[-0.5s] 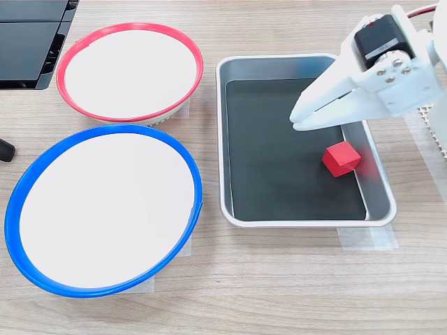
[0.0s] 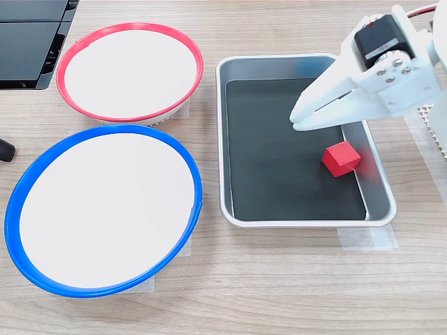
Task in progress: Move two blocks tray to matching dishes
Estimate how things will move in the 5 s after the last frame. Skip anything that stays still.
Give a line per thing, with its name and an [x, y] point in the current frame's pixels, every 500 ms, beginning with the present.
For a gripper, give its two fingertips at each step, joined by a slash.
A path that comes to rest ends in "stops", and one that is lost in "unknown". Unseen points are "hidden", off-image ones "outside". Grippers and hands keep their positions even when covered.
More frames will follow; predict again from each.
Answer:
red cube: [341, 159] [341, 159] [341, 159] [339, 158] [331, 151] [285, 122] [147, 81] [120, 94] stops
blue cube: hidden hidden hidden [323, 96] hidden [323, 96] [323, 96] [323, 96] [323, 96] [313, 95] [304, 93]
gripper: [300, 110]/[300, 110] [300, 109]/[299, 109] [314, 83]/[314, 85] [322, 113]/[349, 144] [321, 142]/[339, 165] [287, 124]/[291, 133] [149, 75]/[146, 82] [120, 76]/[103, 101] [297, 62]/[311, 75] [303, 89]/[320, 102] [305, 78]/[317, 87]

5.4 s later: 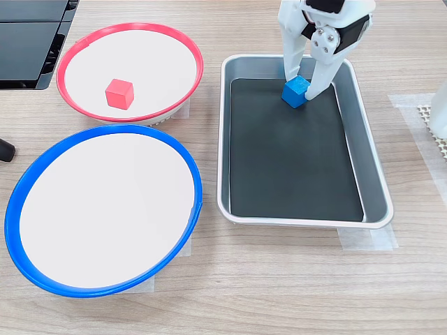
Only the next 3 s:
blue cube: [296, 91] [223, 146] [150, 201] [106, 234] stops
gripper: [290, 82]/[299, 90] [196, 92]/[198, 102] [119, 177]/[109, 210] [159, 37]/[159, 37] [271, 96]/[271, 96] [299, 102]/[299, 102] [299, 103]/[299, 103]

